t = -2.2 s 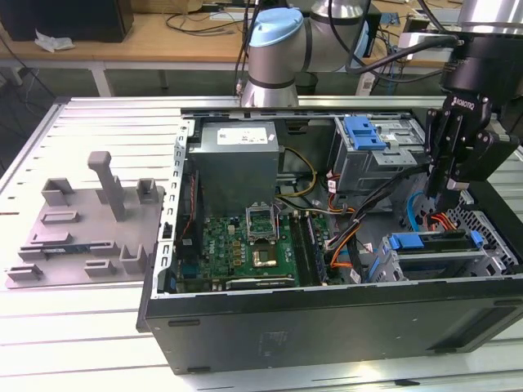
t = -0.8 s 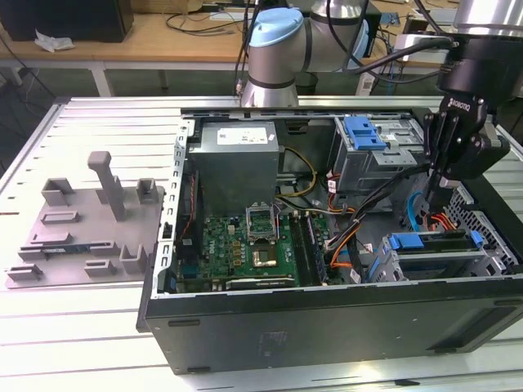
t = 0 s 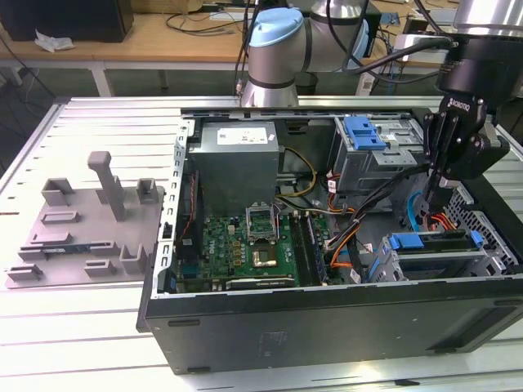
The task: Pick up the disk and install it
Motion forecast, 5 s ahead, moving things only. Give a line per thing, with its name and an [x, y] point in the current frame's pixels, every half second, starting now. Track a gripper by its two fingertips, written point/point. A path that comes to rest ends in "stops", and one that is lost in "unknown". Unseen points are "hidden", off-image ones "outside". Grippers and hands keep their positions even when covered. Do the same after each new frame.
gripper: [434, 200]/[436, 202] [434, 201]/[436, 203] [434, 202]/[436, 205] [436, 205]/[438, 208] [439, 210]/[441, 213] [441, 213]/[443, 216] [440, 214]/[442, 217] [438, 216]/[440, 220] stops

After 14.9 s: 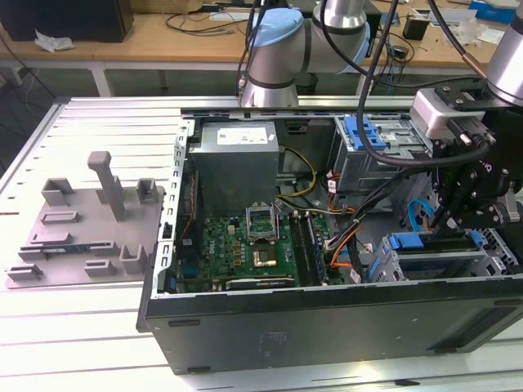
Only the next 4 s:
gripper: [439, 227]/[441, 231] [438, 228]/[441, 232] [438, 229]/[440, 233] [437, 229]/[439, 233] [437, 230]/[439, 234] [436, 226]/[441, 236] [440, 220]/[446, 230] [452, 202]/[456, 209] [458, 193]/[458, 194]

